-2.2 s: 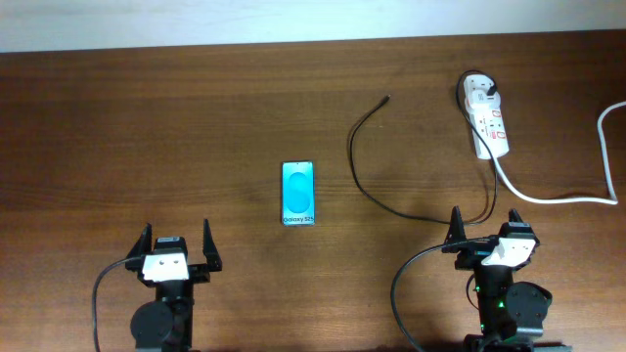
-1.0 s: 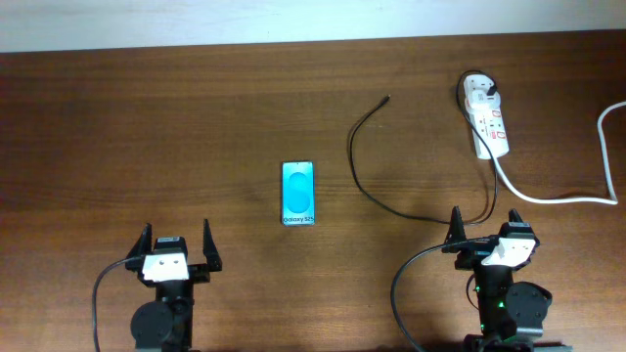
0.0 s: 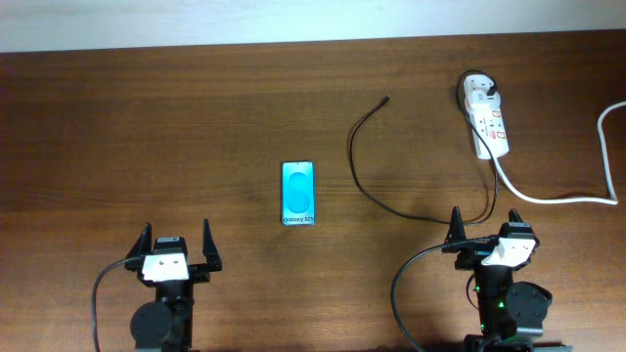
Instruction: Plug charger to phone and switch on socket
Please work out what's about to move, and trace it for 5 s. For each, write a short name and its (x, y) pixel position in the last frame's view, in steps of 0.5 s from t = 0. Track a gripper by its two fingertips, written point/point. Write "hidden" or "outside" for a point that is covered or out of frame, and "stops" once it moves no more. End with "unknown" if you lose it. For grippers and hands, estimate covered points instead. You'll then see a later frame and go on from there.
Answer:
robot's left gripper: (151, 225)/(205, 221) (155, 225)/(210, 225) (144, 204)/(206, 210) (183, 177)/(236, 186) (211, 174)/(262, 172) (265, 166)/(313, 164) (273, 185)/(316, 184) (276, 194)/(319, 195) (279, 198)/(318, 199) (283, 198)/(315, 199) (281, 192)/(321, 191)

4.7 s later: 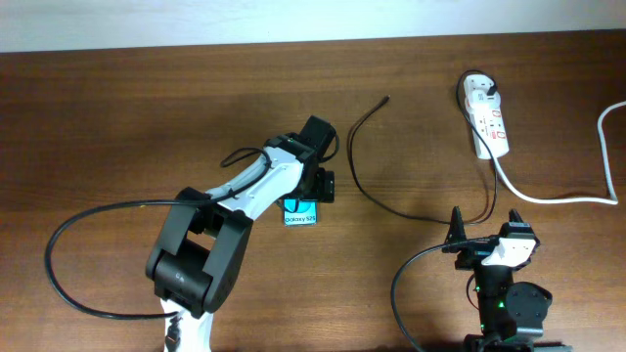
blue-screen Galaxy phone: (300, 194) (300, 194) (302, 193) (305, 192) (298, 180) (307, 183) (311, 186) (312, 184) (295, 165) (281, 152) (270, 143)
robot's left gripper: (280, 195)/(322, 195) (281, 193)/(318, 193) (285, 198)/(313, 197) (288, 203)/(317, 202) (288, 183)/(317, 175) (301, 196)/(326, 177) (299, 198)/(326, 177) (303, 197)/(328, 176) (287, 169)/(315, 155) (261, 151)/(290, 139) (255, 142)/(286, 129)
robot's right gripper: (457, 209)/(509, 212) (457, 209)/(509, 212) (457, 209)/(509, 212) (457, 209)/(509, 212) (457, 209)/(509, 212) (457, 209)/(509, 212) (457, 209)/(509, 212) (457, 209)/(509, 212) (457, 209)/(509, 212) (451, 209)/(501, 210) (404, 243)/(431, 229)

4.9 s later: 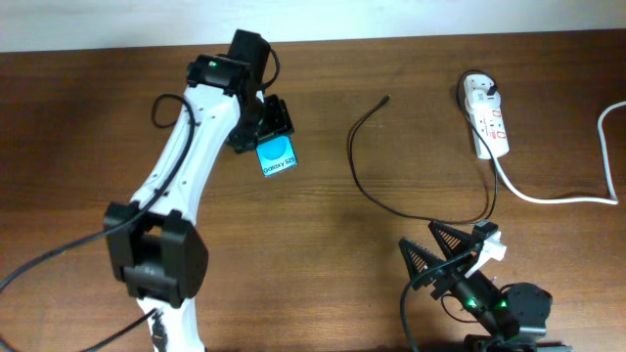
blue-screen Galaxy phone: (271, 143) (266, 146) (266, 147) (272, 144) (279, 141) (285, 137) (289, 134) stops
robot's left gripper: (258, 147)/(287, 134) (252, 148)/(283, 135) (251, 149)/(282, 136) (254, 144)/(284, 130) (261, 143)/(290, 127) (274, 143)/(300, 122) (281, 141)/(306, 118) stops
robot's right gripper: (403, 240)/(430, 225) (422, 237)/(459, 239) (419, 216)/(456, 239) (401, 170)/(438, 188) (425, 222)/(466, 225) (350, 186)/(368, 177) (308, 161)/(328, 154) (306, 142)/(327, 143) (299, 144)/(316, 144) (299, 141)/(308, 141) (298, 139)/(299, 139)

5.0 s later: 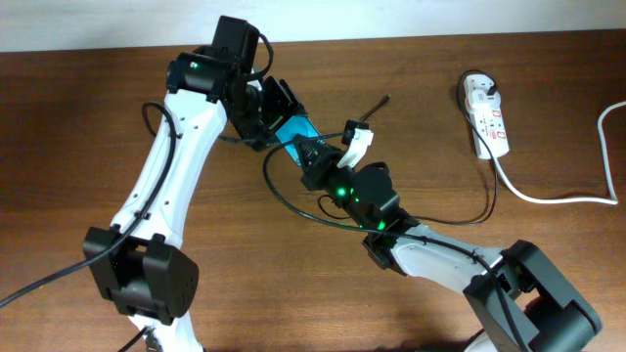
blue-screen Galaxy phone: (293, 133) (295, 134) (303, 149) (316, 159) (329, 153) (335, 145) (333, 136) (321, 128) (316, 123) (312, 118) (309, 114)
robot's left gripper: (281, 138)/(305, 114) (278, 133)/(309, 102) (227, 121)/(264, 92) (197, 86)/(247, 85) (199, 115)/(230, 84) (234, 122)/(252, 85) (250, 149)/(271, 107) (257, 143)/(277, 102) (278, 128)/(295, 95) (294, 117)/(304, 96) (301, 108)/(303, 104)
robot's right gripper: (298, 139)/(299, 139) (303, 140)/(303, 140) (318, 148)/(318, 148) (327, 174)/(327, 174) (344, 159)/(344, 159) (352, 149)/(352, 149) (356, 142)/(357, 142) (330, 137)/(330, 137) (322, 132)/(322, 132) (316, 127)/(316, 128) (316, 125)/(316, 126)

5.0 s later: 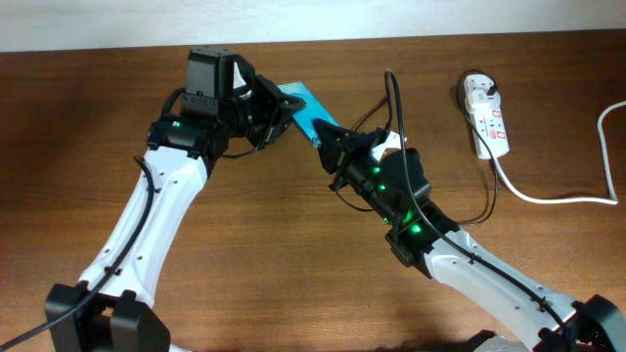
blue-screen Galaxy phone: (309, 114) (304, 117) (294, 114) (288, 114) (289, 118) (289, 123) (288, 128) stops
black charger cable: (430, 219) (430, 219) (430, 219) (430, 219) (430, 219) (430, 219) (430, 219) (430, 219) (440, 239) (450, 260) (453, 264)
robot's left gripper: (301, 108)/(303, 104) (297, 107)/(297, 107) (287, 103)/(287, 103) (280, 103)/(280, 102) (279, 107)/(280, 107) (280, 114)/(280, 113) (277, 118)/(278, 118) stops
robot's right gripper: (316, 125)/(316, 126) (317, 123)/(315, 131) (321, 115)/(324, 149) (360, 138)/(380, 171) (400, 159)/(445, 188) (371, 105)/(411, 121) (363, 101)/(392, 115) (375, 99)/(391, 105) (385, 128)/(386, 128) (378, 174)/(383, 174) (370, 178)/(392, 181)

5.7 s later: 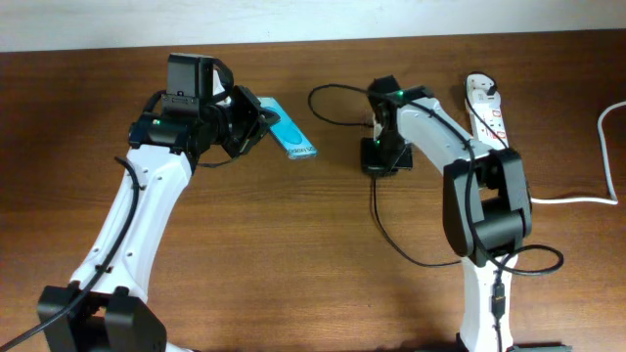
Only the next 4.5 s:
blue-screen Galaxy phone: (286, 127) (289, 130) (266, 103) (269, 92) (269, 88) (269, 85) (269, 83) (269, 80) stops
black charger cable: (454, 263) (475, 243) (436, 242) (417, 232) (412, 229) (408, 227) stops
robot's left gripper: (275, 119)/(275, 118) (284, 119)/(284, 119) (264, 89)/(264, 89) (267, 79)/(267, 79) (267, 71)/(267, 71) (267, 70)/(267, 70) (267, 69)/(267, 69) (267, 65)/(267, 65) (273, 66)/(273, 66) (273, 66)/(273, 66)
robot's right gripper: (375, 176)/(376, 176) (390, 184)/(390, 184) (328, 207)/(328, 207) (301, 194)/(301, 194) (290, 172)/(290, 172) (287, 165)/(287, 165) (293, 157)/(293, 157) stops

